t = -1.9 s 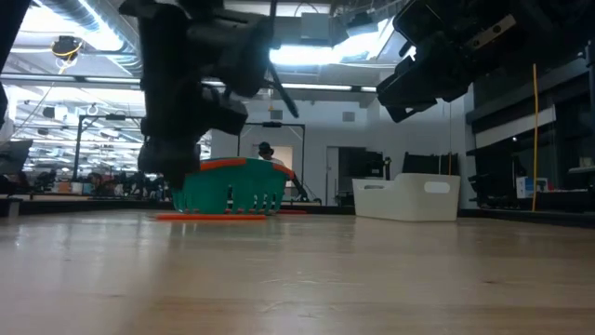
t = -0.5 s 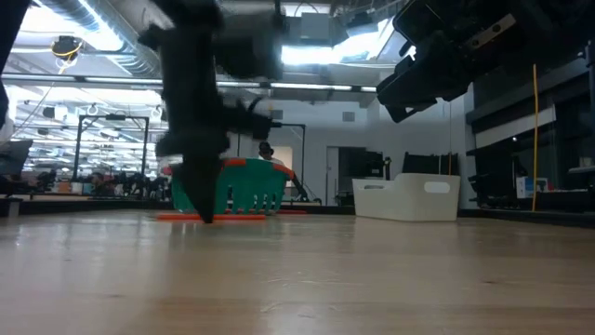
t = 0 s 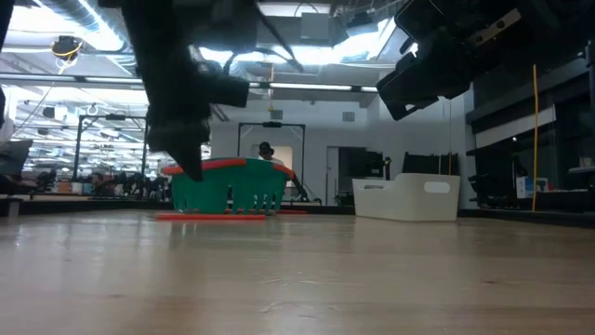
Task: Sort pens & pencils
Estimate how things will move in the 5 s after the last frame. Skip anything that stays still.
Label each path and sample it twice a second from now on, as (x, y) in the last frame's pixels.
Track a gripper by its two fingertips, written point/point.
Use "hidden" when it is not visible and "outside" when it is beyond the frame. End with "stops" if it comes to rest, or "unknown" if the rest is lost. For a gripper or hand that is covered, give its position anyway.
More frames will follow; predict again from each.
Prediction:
orange pencil: (210, 217) (210, 217) (210, 217) (223, 218) (239, 219) stops
robot's left gripper: (198, 180)/(198, 180) (174, 190)/(174, 190) (166, 220)/(166, 220) (187, 226)/(187, 226) (264, 194)/(264, 194) (267, 159)/(267, 159) (260, 168)/(258, 173) (241, 182)/(230, 188) (243, 193)/(229, 198) (246, 203)/(232, 208) (248, 208)/(234, 212)
robot's right gripper: (386, 94)/(383, 96) (387, 91)/(384, 93) (387, 91)/(384, 93) (387, 90)/(384, 93) (390, 88)/(387, 90) (389, 87)/(386, 89) (389, 87)/(386, 89) (388, 88)/(385, 90) (382, 91)/(379, 93) (367, 95)/(365, 97) (353, 80)/(352, 82)

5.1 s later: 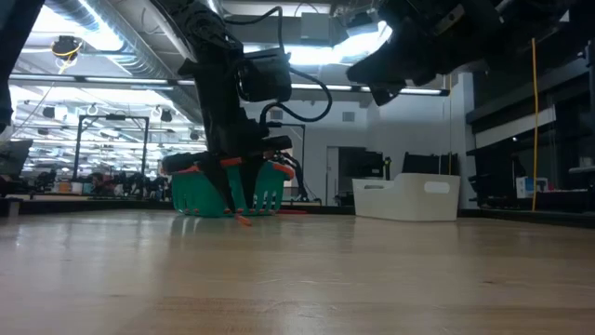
orange pencil: (243, 220) (239, 219) (236, 219) (244, 219) (280, 219) (323, 218) (334, 219) stops
robot's left gripper: (248, 210)/(234, 213) (236, 231)/(226, 233) (228, 233)/(226, 234) (232, 231)/(231, 231) (263, 209)/(263, 209) (269, 197)/(269, 197) (325, 176)/(321, 180) (325, 186)/(318, 192) (320, 193)/(314, 198) (326, 197)/(320, 201) (320, 206)/(315, 209)
robot's right gripper: (351, 74)/(349, 76) (349, 66)/(347, 68) (349, 66)/(347, 68) (349, 66)/(347, 68) (351, 71)/(349, 73) (352, 74)/(351, 76) (352, 74)/(351, 76) (353, 75)/(351, 77) (353, 76)/(352, 78) (361, 91)/(360, 93) (363, 94)/(361, 96)

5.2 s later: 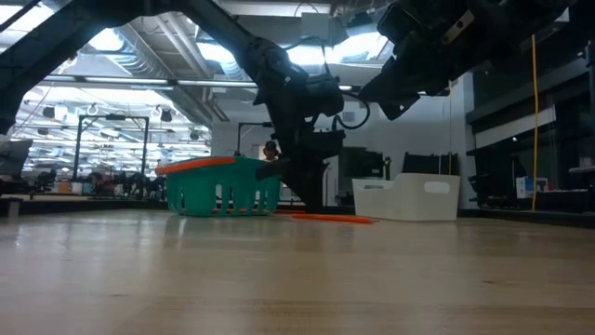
orange pencil: (334, 219) (334, 219) (334, 219) (334, 219) (334, 219) (334, 219) (334, 219) (334, 219) (334, 219) (321, 218) (321, 218)
robot's left gripper: (320, 207)/(315, 209) (320, 207)/(315, 209) (312, 220)/(311, 220) (319, 218)/(319, 218) (315, 168)/(313, 166) (279, 96)/(277, 96) (258, 102)/(257, 102) (248, 108)/(247, 108) (245, 106)/(245, 106) (245, 109)/(244, 109) (244, 113)/(242, 113)
robot's right gripper: (363, 95)/(362, 97) (363, 94)/(361, 96) (365, 81)/(363, 83) (367, 85)/(365, 87) (371, 96)/(369, 98) (345, 107)/(345, 110) (322, 152)/(326, 157) (322, 190)/(328, 192) (316, 195)/(324, 196) (320, 221)/(327, 219) (320, 221)/(326, 220)

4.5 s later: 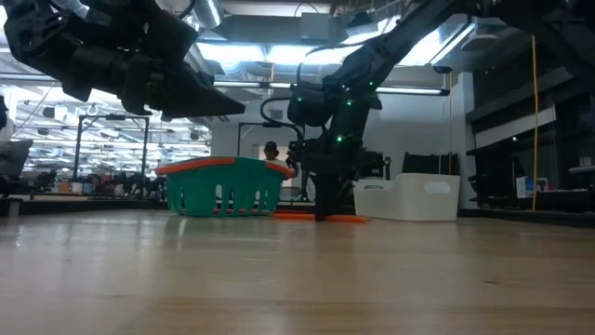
orange pencil: (321, 218) (321, 218) (317, 218) (307, 220) (297, 221) (269, 220) (250, 221) stops
robot's left gripper: (245, 109)/(244, 109) (244, 113)/(242, 113) (243, 113)/(243, 113) (243, 113)/(242, 113) (243, 113)/(242, 113) (243, 113)/(242, 113) (243, 113)/(242, 113) (248, 105)/(248, 105) (253, 126)/(252, 125) (256, 142)/(256, 144) (248, 165)/(245, 165)
robot's right gripper: (320, 221)/(327, 219) (320, 221)/(326, 220) (322, 222)/(326, 221) (326, 223)/(326, 223) (318, 223)/(318, 224) (281, 216)/(281, 216) (260, 206)/(260, 206) (286, 167)/(287, 167) (318, 100)/(318, 101) (333, 113)/(333, 114) (334, 113)/(334, 114)

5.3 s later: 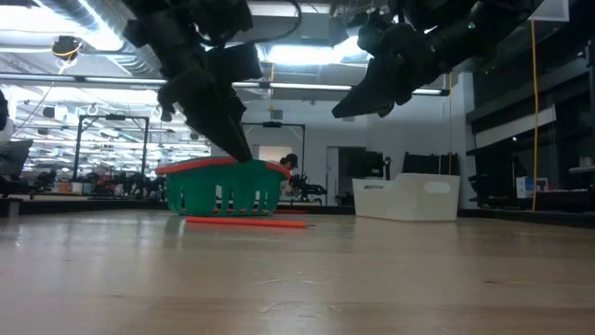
orange pencil: (248, 221) (248, 221) (248, 221) (248, 221) (248, 221) (247, 221) (246, 221) (246, 221) (246, 221) (237, 197) (256, 210)
robot's left gripper: (249, 161)/(245, 161) (247, 194)/(239, 197) (243, 211)/(235, 213) (246, 212)/(238, 214) (248, 227)/(240, 229) (240, 235)/(233, 237) (235, 237)/(234, 237) (234, 237)/(234, 237) (235, 235)/(234, 235) (234, 202)/(234, 202) (238, 163)/(238, 163)
robot's right gripper: (334, 113)/(334, 114) (337, 118)/(336, 118) (338, 120)/(338, 121) (339, 121)/(338, 121) (339, 122)/(339, 122) (339, 122)/(339, 123) stops

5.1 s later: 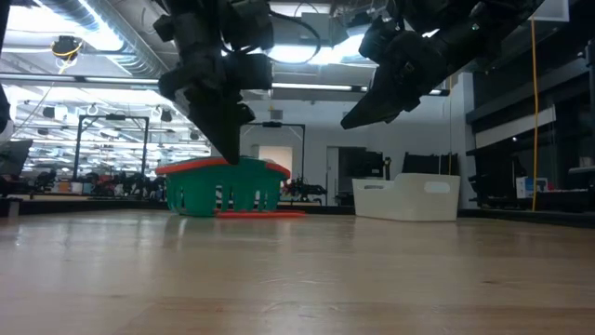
orange pencil: (261, 215) (257, 215) (257, 215) (255, 215) (255, 215) (256, 215) (260, 216) (265, 217) (269, 220) (254, 225) (216, 230)
green basket with orange rim: (224, 187) (224, 187) (224, 187) (222, 187) (212, 186) (207, 186) stops
robot's left gripper: (235, 164)/(235, 164) (256, 171)/(254, 172) (272, 193)/(272, 193) (265, 203)/(265, 203) (251, 199)/(251, 199) (256, 202)/(256, 202) (257, 216)/(257, 216) (264, 229)/(264, 229) (264, 237)/(264, 237) (260, 232)/(260, 233) (256, 138)/(256, 138)
robot's right gripper: (343, 125)/(343, 126) (342, 124)/(342, 125) (340, 121)/(339, 122) (342, 124)/(341, 125) (342, 127)/(342, 128) (342, 142)/(342, 143) (340, 140)/(340, 140) (339, 137)/(339, 138) (340, 138)/(339, 138) (340, 137)/(340, 138) (344, 134)/(344, 135)

